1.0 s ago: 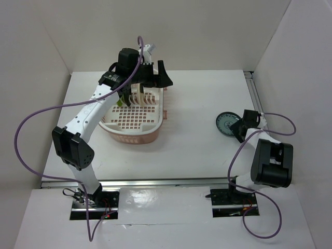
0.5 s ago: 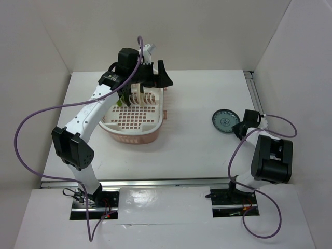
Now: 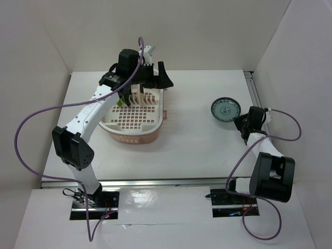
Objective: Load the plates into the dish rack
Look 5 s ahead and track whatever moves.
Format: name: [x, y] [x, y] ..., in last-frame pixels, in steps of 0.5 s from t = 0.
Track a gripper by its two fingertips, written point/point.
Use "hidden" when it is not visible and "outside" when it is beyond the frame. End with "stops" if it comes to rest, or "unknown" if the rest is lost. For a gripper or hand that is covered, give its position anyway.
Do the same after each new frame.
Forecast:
blue patterned plate: [226, 109] [204, 94] [178, 84] [173, 82] [150, 66] hidden hidden [148, 88] stops
robot's left gripper: [160, 84]/[173, 84] [162, 87]/[175, 87] [166, 88]/[171, 88] [164, 84]/[165, 84] [139, 71]/[140, 71] [143, 77]/[143, 77] [140, 82]/[141, 82] [142, 86]/[142, 86] [142, 89]/[143, 89] stops
robot's right gripper: [235, 119]/[235, 119] [209, 88]/[209, 88] [192, 86]/[192, 86] [182, 87]/[191, 90] [185, 90]/[195, 93] [188, 93]/[198, 98] [184, 96]/[195, 100] [184, 96]/[195, 100] [184, 97]/[195, 101] stops

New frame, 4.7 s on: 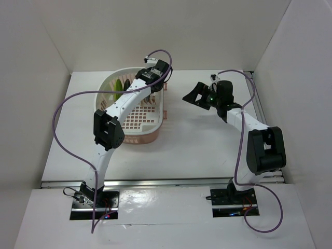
robot's left gripper: [143, 90]/[143, 90] [144, 90]/[144, 90] [143, 90]/[144, 90] [144, 92]/[144, 92] [145, 94]/[145, 94] [144, 94]/[148, 94] [143, 94]/[149, 94] [144, 91]/[151, 91] [136, 74]/[151, 73] [80, 73]/[99, 65] [70, 104]/[86, 93]
robot's right gripper: [183, 98]/[194, 103] [183, 99]/[193, 103] [183, 100]/[193, 104] [182, 100]/[192, 105] [182, 100]/[192, 105] [182, 100]/[191, 105] [181, 99]/[191, 104] [181, 98]/[191, 103] [182, 98]/[192, 103] [200, 76]/[216, 80] [231, 66]/[250, 75]

